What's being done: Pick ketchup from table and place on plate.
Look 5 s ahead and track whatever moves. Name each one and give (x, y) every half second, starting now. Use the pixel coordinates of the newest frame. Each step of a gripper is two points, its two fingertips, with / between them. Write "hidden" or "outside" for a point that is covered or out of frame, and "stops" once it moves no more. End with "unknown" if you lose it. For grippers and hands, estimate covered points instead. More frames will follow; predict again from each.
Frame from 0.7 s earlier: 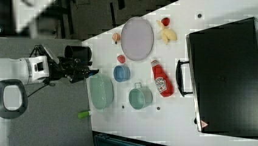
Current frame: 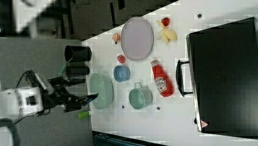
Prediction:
red ketchup bottle: (162, 79) (162, 79) (162, 79) (162, 79) (160, 77) (159, 76) (149, 80) (129, 73) (108, 55) (100, 43) (115, 41)
black robot gripper: (98, 94)/(85, 80) (122, 89)/(109, 82) (146, 84)/(133, 84) (161, 82)/(149, 85) (164, 82)/(154, 85) (167, 82)/(159, 84) (159, 87)/(151, 89) (140, 81)/(132, 83) (119, 65)/(110, 67) (110, 53)/(102, 56) (124, 49)/(117, 53)

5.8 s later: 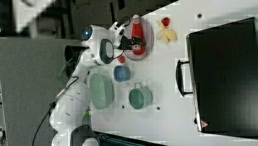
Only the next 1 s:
black robot gripper: (146, 44)/(139, 47) (125, 47)/(115, 52) (104, 51)/(91, 57)

